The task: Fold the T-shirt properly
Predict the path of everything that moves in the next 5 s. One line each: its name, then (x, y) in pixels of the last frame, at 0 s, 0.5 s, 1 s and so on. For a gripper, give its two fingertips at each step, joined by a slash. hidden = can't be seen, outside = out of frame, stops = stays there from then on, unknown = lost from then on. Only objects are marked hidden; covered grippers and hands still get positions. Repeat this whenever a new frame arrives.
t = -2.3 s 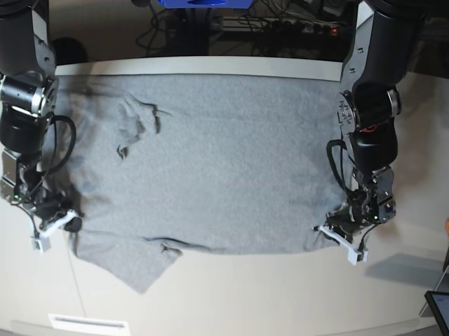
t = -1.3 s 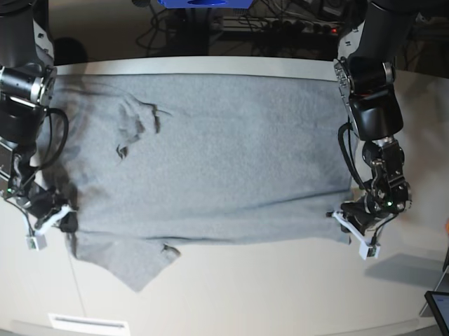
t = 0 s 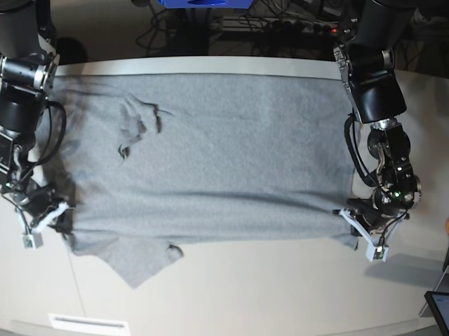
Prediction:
grey T-shirt: (196, 162) (196, 159) (196, 155) (196, 151) (196, 148) (196, 147) (196, 145) (196, 145) (194, 145) stops
robot's left gripper: (353, 227)/(351, 227) (351, 222)/(350, 222) (354, 218)/(352, 218) (351, 205)/(349, 205) (348, 190)/(347, 190) (337, 186)/(336, 186) (336, 174)/(335, 174) (346, 173)/(335, 170) (349, 172)/(336, 169) (349, 172)/(336, 169) (365, 179)/(351, 176)
robot's right gripper: (67, 231)/(66, 231) (68, 223)/(67, 223) (64, 218)/(63, 218) (61, 211)/(60, 211) (61, 200)/(60, 200) (62, 191)/(61, 191) (63, 191)/(62, 191) (64, 189)/(61, 189) (63, 190)/(53, 191) (56, 195)/(45, 196) (31, 209)/(19, 208)

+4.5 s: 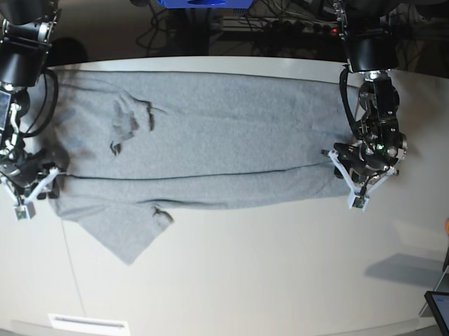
robot's left gripper: (349, 172)/(336, 169) (365, 179)/(351, 176) (393, 196)/(375, 195) (395, 189)/(377, 188) (393, 183)/(375, 181) (395, 183)/(378, 181) (395, 183)/(378, 181) (392, 177)/(375, 176) (392, 183)/(375, 181) (388, 182)/(370, 181) (387, 182)/(370, 181)
robot's right gripper: (56, 195)/(45, 196) (31, 209)/(19, 208) (108, 251)/(79, 256) (122, 251)/(95, 252) (127, 247)/(101, 246) (126, 241)/(118, 242) (119, 242)/(118, 242) (108, 231)/(107, 231) (95, 228)/(94, 228) (88, 208)/(87, 208) (89, 180)/(88, 180)

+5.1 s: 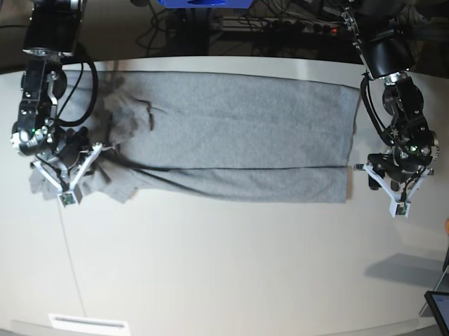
robot's left gripper: (387, 182)/(370, 181) (384, 181)/(367, 179) (383, 178)/(366, 176) (383, 178)/(365, 177) (383, 180)/(366, 178) (354, 226)/(336, 226) (335, 218)/(319, 218) (337, 197)/(321, 198) (335, 201)/(329, 201) (336, 197)/(336, 197) (341, 177)/(340, 177)
robot's right gripper: (90, 171)/(89, 172) (91, 158)/(90, 159) (91, 145)/(89, 146) (91, 136)/(90, 136) (87, 142)/(69, 144) (75, 155)/(57, 157) (76, 155)/(57, 156) (76, 155)/(57, 156) (77, 154)/(59, 156) (82, 150)/(64, 152) (101, 151)/(83, 154)

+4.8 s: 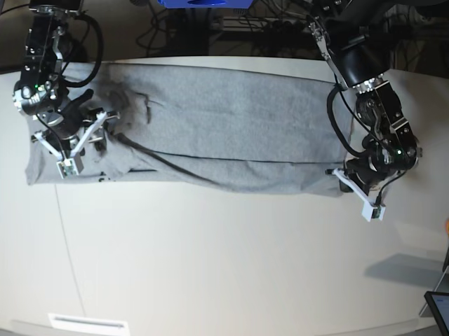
robot's left gripper: (339, 185)/(339, 185) (342, 154)/(341, 154) (344, 137)/(344, 136) (341, 136)/(340, 136) (339, 174)/(338, 173) (339, 165)/(339, 165) (338, 166)/(338, 166) (338, 166)/(338, 165) (335, 164)/(335, 164) (342, 165)/(342, 165) (353, 166)/(353, 166)
robot's right gripper: (101, 148)/(83, 152) (101, 151)/(82, 154) (104, 154)/(86, 157) (104, 157)/(86, 160) (124, 184)/(109, 188) (125, 168)/(124, 168) (161, 173)/(160, 173) (157, 152)/(157, 152) (156, 151)/(156, 151) (152, 164)/(152, 164) (107, 171)/(106, 171)

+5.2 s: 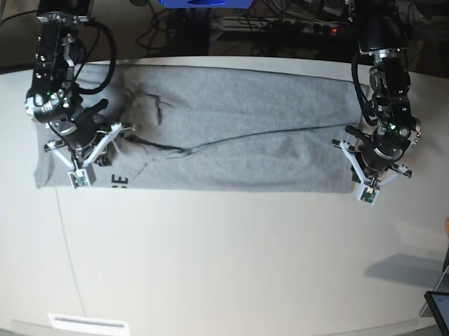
robot's left gripper: (354, 173)/(353, 173) (390, 158)/(390, 158) (400, 152)/(390, 154) (394, 141)/(379, 142) (408, 133)/(394, 135) (400, 131)/(379, 133) (375, 137)/(357, 140) (360, 139)/(342, 140) (348, 143)/(330, 144) (340, 140)/(337, 140) (338, 139)/(337, 139)
robot's right gripper: (107, 163)/(107, 163) (91, 156)/(90, 156) (121, 141)/(120, 141) (115, 142)/(115, 142) (118, 137)/(117, 137) stops

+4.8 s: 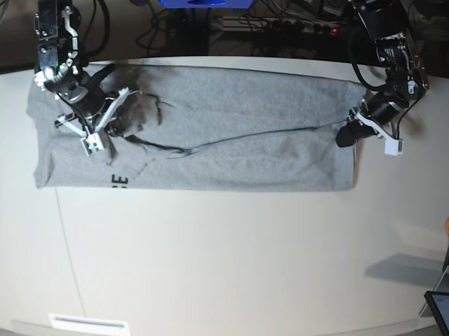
grey T-shirt: (196, 129) (197, 128) (191, 128) (178, 128) (165, 127) (158, 127) (154, 127) (151, 127) (148, 127) (146, 127) (145, 127)
robot's left gripper: (338, 139)/(337, 139) (341, 142)/(339, 142) (322, 151)/(320, 151) (286, 153)/(284, 153) (250, 143)/(248, 143) (216, 148)/(215, 147) (201, 149)/(200, 149) (193, 149)/(191, 149) (182, 144)/(180, 144) (166, 143)/(162, 141) (168, 138)/(154, 132)

